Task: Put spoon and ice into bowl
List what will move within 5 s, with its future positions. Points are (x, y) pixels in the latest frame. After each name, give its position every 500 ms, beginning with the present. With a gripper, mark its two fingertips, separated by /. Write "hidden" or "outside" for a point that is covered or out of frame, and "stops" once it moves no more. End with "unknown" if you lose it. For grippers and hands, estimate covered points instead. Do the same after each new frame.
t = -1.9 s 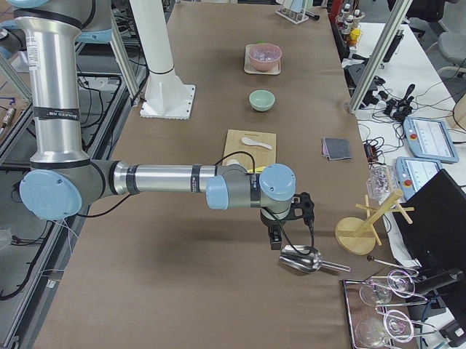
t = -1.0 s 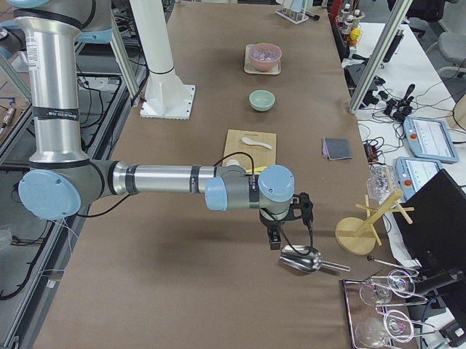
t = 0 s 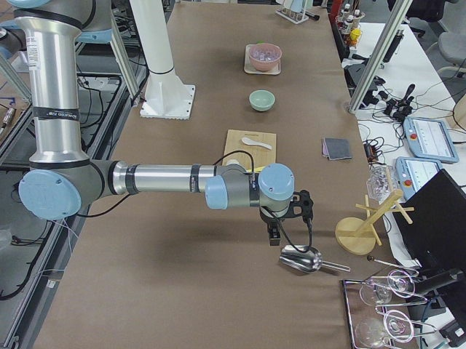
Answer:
left gripper: outside outside (275, 25)/(275, 23) (271, 39)/(271, 36) (266, 50)/(266, 48) (265, 54)/(265, 52) (263, 57)/(263, 55) (261, 58)/(262, 56) stops
right gripper: (275, 245)/(275, 242) (276, 234)/(276, 231) (278, 223)/(278, 220) (277, 207)/(277, 204) (277, 195)/(277, 192) (277, 190)/(277, 187) (277, 186)/(277, 183) (277, 184)/(277, 181) (277, 181)/(277, 178) (277, 179)/(277, 176) (277, 176)/(277, 173)

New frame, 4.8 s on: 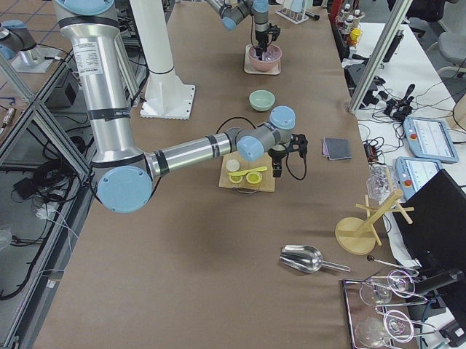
white ceramic spoon: hidden hidden hidden hidden (256, 142) (256, 142) (256, 142) (256, 142) (256, 142) (258, 138) (261, 127)
clear ice cube: (259, 58) (259, 58) (259, 58) (259, 58) (259, 58) (260, 58) (261, 58) (262, 62) (261, 68) (259, 80) hidden
left gripper: (260, 60)/(261, 58) (259, 61)/(260, 58) (258, 61)/(260, 59) (258, 61)/(259, 58) (259, 60)/(260, 58) (260, 59)/(261, 57) (261, 59)/(262, 57) (262, 63)/(263, 61) (261, 69)/(262, 68) (258, 81)/(259, 79) (261, 75)/(262, 73)
right gripper: (277, 177)/(277, 174) (278, 173)/(278, 170) (278, 169)/(278, 166) (277, 164)/(277, 161) (274, 159)/(275, 156) (268, 156)/(269, 152) (262, 152)/(262, 148) (262, 149)/(262, 146) (262, 146)/(263, 143) (263, 141)/(264, 139) (266, 129)/(267, 127)

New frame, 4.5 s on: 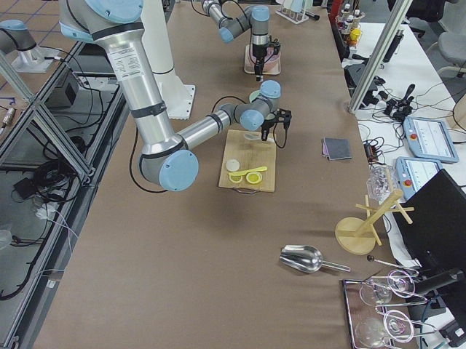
white ceramic spoon: (258, 138) (261, 126) (264, 114) (268, 101) (265, 102) stops
clear ice cube: (258, 81) hidden hidden hidden hidden hidden hidden hidden (260, 104) stops
left gripper: (258, 81)/(259, 80) (261, 74)/(263, 73) (264, 67)/(266, 66) (268, 61)/(269, 59) (269, 55)/(271, 53) (270, 49)/(271, 47) (268, 37)/(269, 36) (266, 25)/(267, 24) (263, 13)/(265, 12) outside outside
right gripper: (264, 141)/(264, 139) (266, 128)/(267, 126) (268, 116)/(269, 114) (270, 103)/(272, 101) (268, 105)/(270, 103) (265, 110)/(268, 107) (274, 148)/(276, 146) (282, 187)/(284, 184) (291, 225)/(292, 222) (291, 243)/(292, 240) (291, 252)/(292, 249)

